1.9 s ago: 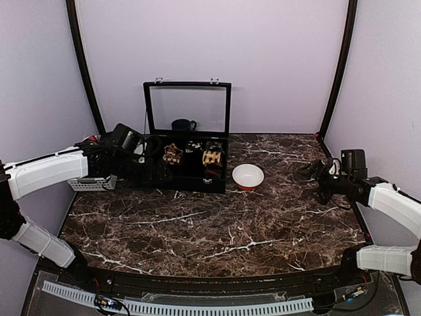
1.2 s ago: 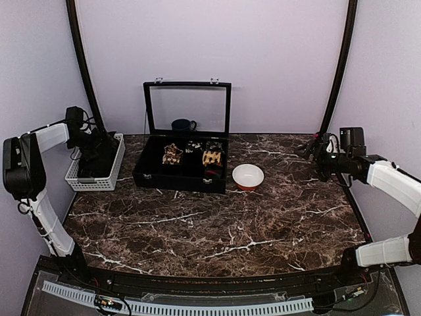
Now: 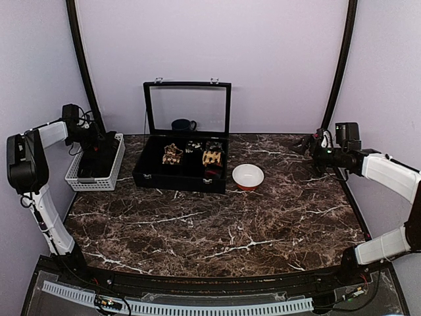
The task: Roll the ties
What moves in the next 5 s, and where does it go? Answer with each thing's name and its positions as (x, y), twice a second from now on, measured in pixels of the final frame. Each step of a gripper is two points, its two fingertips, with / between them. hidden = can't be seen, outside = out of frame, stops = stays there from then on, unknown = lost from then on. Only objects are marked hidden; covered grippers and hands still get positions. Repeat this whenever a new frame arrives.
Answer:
black necktie: (105, 150) (105, 150) (105, 149) (106, 148) (106, 145) (103, 138) (101, 123) (169, 161) (209, 212) (220, 236) (220, 236)
left gripper: (105, 141)/(107, 136) (107, 144)/(110, 138) (107, 144)/(110, 138) (107, 145)/(109, 140) (103, 140)/(104, 137) (97, 123)/(98, 120) (103, 97)/(103, 94) (169, 141)/(171, 137) (186, 173)/(193, 168) (176, 213)/(188, 208) (185, 237)/(193, 234)
right gripper: (290, 147)/(311, 171) (290, 147)/(312, 171) (290, 147)/(312, 172) (290, 148)/(312, 172) (289, 148)/(312, 172) (291, 147)/(313, 172) (293, 144)/(314, 170) (291, 147)/(313, 173) (288, 157)/(310, 181) (275, 174)/(297, 189) (268, 180)/(291, 192)

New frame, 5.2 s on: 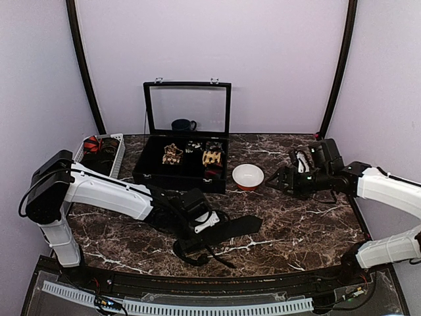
black necktie: (220, 236) (226, 235) (221, 231) (225, 232) (227, 232) (229, 233) (236, 237) (242, 236) (245, 222) (250, 227) (254, 234)
left gripper: (189, 249)/(195, 246) (214, 239)/(218, 236) (208, 226)/(213, 223) (179, 215)/(190, 210) (169, 231)/(180, 224) (175, 247)/(184, 238) (180, 241)/(186, 235) (182, 237)/(187, 233) (179, 240)/(188, 236) (190, 238)/(201, 231) (199, 232)/(207, 226)
right gripper: (265, 183)/(288, 194) (269, 178)/(290, 191) (270, 179)/(290, 191) (258, 187)/(277, 194) (236, 205)/(248, 210) (219, 224)/(225, 228) (230, 229)/(236, 231) (242, 228)/(248, 230) (250, 215)/(259, 218) (248, 210)/(261, 213) (243, 219)/(255, 220)

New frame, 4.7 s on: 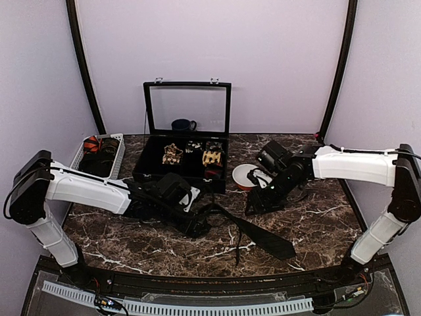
black necktie: (254, 234) (254, 234) (249, 235) (238, 232) (230, 223) (227, 214) (230, 216) (226, 220) (226, 220) (234, 220) (236, 220)
left gripper: (199, 236)/(210, 228) (199, 229)/(205, 224) (194, 216)/(199, 213) (196, 199)/(200, 196) (194, 187)/(198, 184) (187, 185)/(191, 182) (172, 208)/(176, 205) (168, 222)/(172, 220) (162, 224)/(168, 223) (152, 215)/(158, 214) (182, 222)/(191, 215)
right gripper: (245, 213)/(258, 213) (241, 224)/(253, 226) (229, 217)/(240, 222) (219, 209)/(228, 220) (219, 212)/(224, 223) (225, 217)/(227, 224) (243, 215)/(247, 220) (239, 216)/(244, 221) (244, 213)/(250, 216) (239, 213)/(252, 216) (240, 198)/(255, 204)

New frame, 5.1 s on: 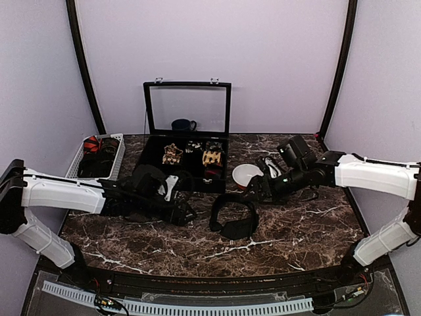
black necktie: (236, 220) (236, 220) (238, 217) (239, 218) (229, 222) (220, 218) (205, 205) (212, 205) (212, 211) (212, 217) (214, 216)
left gripper: (187, 223)/(196, 216) (212, 243)/(218, 232) (207, 232)/(211, 227) (202, 205)/(205, 201) (193, 199)/(197, 196) (186, 186)/(189, 183) (170, 168)/(172, 164) (147, 185)/(150, 181) (143, 203)/(147, 200) (140, 221)/(145, 218) (138, 226)/(145, 223)
right gripper: (241, 196)/(255, 202) (253, 201)/(265, 209) (252, 200)/(264, 209) (249, 198)/(258, 209) (237, 210)/(247, 222) (221, 214)/(230, 226) (217, 215)/(222, 224) (233, 216)/(239, 223) (240, 213)/(246, 218) (246, 210)/(252, 213) (251, 208)/(261, 210)

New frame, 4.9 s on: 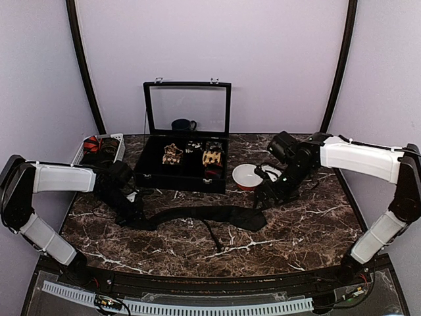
black necktie: (214, 216) (214, 214) (211, 213) (218, 215) (218, 216) (218, 216) (216, 214) (217, 214) (218, 214) (218, 214) (231, 220)
left gripper: (139, 226)/(145, 223) (131, 226)/(146, 222) (128, 197)/(139, 193) (146, 212)/(153, 208) (151, 217)/(157, 213) (146, 216)/(151, 213) (144, 217)/(149, 214) (144, 218)/(149, 215) (145, 220)/(151, 216) (145, 221)/(151, 218) (156, 224)/(162, 220)
right gripper: (253, 207)/(262, 210) (238, 209)/(251, 212) (235, 211)/(245, 215) (256, 210)/(263, 214) (227, 212)/(239, 218) (218, 242)/(225, 246) (224, 227)/(228, 230) (237, 209)/(246, 211) (234, 207)/(247, 210) (235, 212)/(244, 214) (253, 218)/(260, 220)

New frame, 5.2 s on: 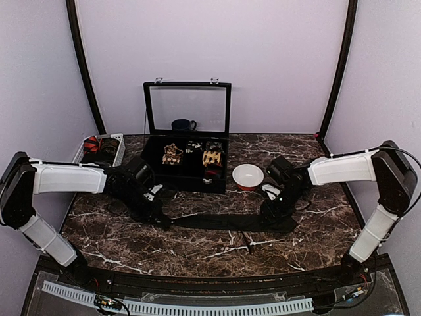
left gripper: (162, 225)/(167, 221) (164, 234)/(168, 230) (166, 235)/(171, 231) (166, 233)/(171, 229) (164, 230)/(170, 226) (164, 227)/(170, 224) (164, 226)/(170, 223) (156, 211)/(160, 204) (149, 200)/(152, 190) (153, 213)/(158, 205) (156, 220)/(162, 213)
right gripper: (262, 221)/(269, 223) (259, 211)/(275, 215) (251, 238)/(260, 243) (260, 236)/(265, 238) (270, 218)/(275, 221) (271, 220)/(277, 221) (267, 221)/(275, 222) (265, 211)/(276, 210) (258, 202)/(272, 201) (225, 203)/(239, 205) (205, 207)/(220, 211)

